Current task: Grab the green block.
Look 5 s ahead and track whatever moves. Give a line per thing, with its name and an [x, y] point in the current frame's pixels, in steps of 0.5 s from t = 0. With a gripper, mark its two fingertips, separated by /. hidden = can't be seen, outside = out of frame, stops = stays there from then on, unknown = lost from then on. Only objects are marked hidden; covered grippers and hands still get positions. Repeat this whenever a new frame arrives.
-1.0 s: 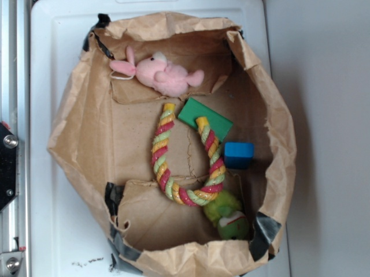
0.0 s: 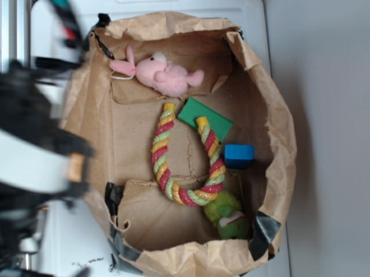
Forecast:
black robot gripper: outside [155, 157]/[163, 102] [179, 152]/[194, 104] [197, 140]/[216, 96] [201, 134]/[225, 91] [196, 140]/[219, 97] [195, 143]/[216, 99] [196, 141]/[214, 98] [196, 141]/[214, 98] [183, 143]/[204, 101] [182, 144]/[203, 102]

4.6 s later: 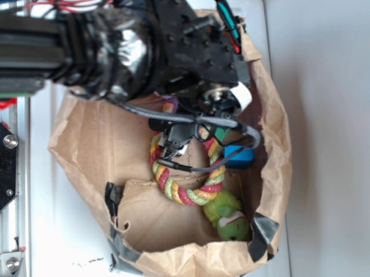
green block: [205, 119] hidden hidden hidden hidden hidden hidden hidden hidden [180, 104] [170, 105]
black robot gripper: [180, 143]/[202, 102] [183, 144]/[203, 102] [185, 145]/[205, 103] [188, 145]/[206, 104] [191, 145]/[208, 104] [194, 144]/[210, 105] [197, 135]/[208, 110] [195, 133]/[206, 109] [191, 128]/[203, 104] [174, 119]/[188, 91] [164, 122]/[178, 90]

